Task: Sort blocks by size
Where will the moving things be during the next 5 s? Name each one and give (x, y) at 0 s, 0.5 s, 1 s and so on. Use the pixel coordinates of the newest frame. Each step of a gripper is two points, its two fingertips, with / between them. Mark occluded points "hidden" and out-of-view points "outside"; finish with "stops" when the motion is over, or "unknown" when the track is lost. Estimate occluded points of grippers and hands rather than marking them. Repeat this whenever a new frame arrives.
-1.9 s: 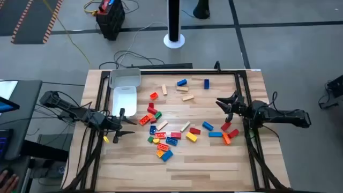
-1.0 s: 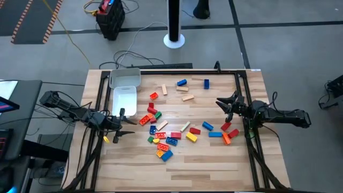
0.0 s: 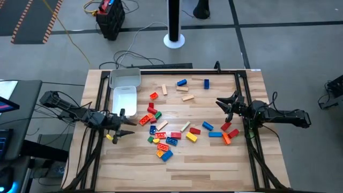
robot's left gripper: (137, 126)/(135, 132) (137, 122)/(136, 128) (144, 119)/(145, 126) (152, 109)/(153, 115) (153, 92)/(155, 97) (155, 91)/(157, 97) (154, 94)/(156, 99) (154, 96)/(156, 99) (148, 82)/(150, 86) (129, 75)/(133, 79) (144, 75)/(149, 82)
robot's right gripper: (215, 102)/(217, 98) (216, 102)/(217, 98) (216, 103)/(216, 100) (208, 112)/(209, 108) (198, 116)/(200, 108) (194, 119)/(195, 111) stops

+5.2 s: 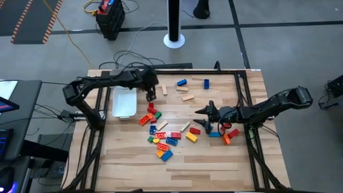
small red block: (151, 106) hidden hidden hidden hidden (152, 101) hidden (143, 91) hidden (146, 87) hidden
robot's left gripper: (152, 85)/(155, 93) (152, 98)/(152, 107) (152, 102)/(152, 109) (152, 103)/(152, 104) (153, 101)/(153, 101) (153, 99)/(153, 99) (143, 88)/(143, 88) (137, 76)/(137, 76) (148, 81)/(150, 87) (148, 83)/(149, 90) (145, 86)/(145, 91)

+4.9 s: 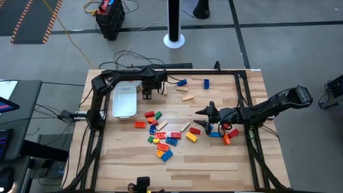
robot's left gripper: (146, 85)/(145, 91) (146, 90)/(146, 90) (153, 91)/(153, 92) (146, 83)/(146, 83) (132, 79)/(132, 79) (129, 76)/(131, 79) (143, 84)/(144, 90) (148, 105)/(149, 111) (151, 109)/(152, 115) (150, 111)/(150, 115) (135, 96)/(137, 99)

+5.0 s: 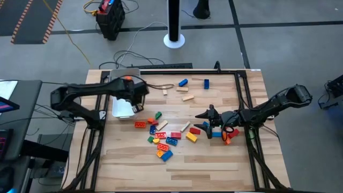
small green block: (158, 115) (158, 115) (158, 115) hidden hidden hidden hidden hidden (133, 82) hidden hidden
robot's left gripper: (135, 96)/(137, 99) (127, 94)/(133, 103) (152, 107)/(155, 116) (158, 110)/(161, 118) (157, 109)/(157, 111) (142, 81)/(143, 83) (126, 70)/(132, 76) (148, 107)/(147, 115) (153, 116)/(151, 124) (151, 119)/(150, 122) (144, 91)/(144, 94)

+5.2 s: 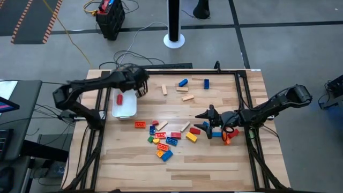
robot's left gripper: (137, 79)/(139, 81) (129, 74)/(133, 79) (133, 76)/(138, 81) (138, 83)/(142, 87) (140, 86)/(144, 89) (143, 79)/(148, 80) (145, 77)/(150, 79) (146, 76)/(151, 78) (145, 79)/(149, 82) (143, 81)/(146, 85) (145, 83)/(148, 87)
robot's right gripper: (194, 125)/(195, 116) (194, 123)/(196, 114) (192, 87)/(196, 81) (183, 71)/(189, 70) (179, 80)/(185, 77) (204, 79)/(211, 77) (194, 91)/(197, 84) (188, 101)/(188, 93) (188, 102)/(188, 96) (185, 100)/(186, 97) (168, 91)/(168, 87)

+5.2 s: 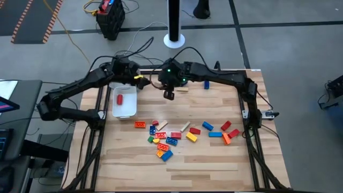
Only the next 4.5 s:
robot's left gripper: (148, 80)/(152, 82) (151, 83)/(155, 84) (153, 83)/(155, 84) (145, 87)/(146, 88) (122, 103)/(125, 104) (127, 92)/(134, 95) (129, 88)/(136, 91) (130, 87)/(137, 89) (130, 86)/(137, 89) (138, 86)/(142, 91)
robot's right gripper: (161, 89)/(162, 85) (158, 87)/(159, 82) (155, 90)/(156, 85) (159, 88)/(161, 80) (170, 86)/(172, 80) (183, 84)/(185, 78) (202, 86)/(208, 82) (202, 90)/(208, 86) (198, 92)/(201, 89) (190, 92)/(191, 89)

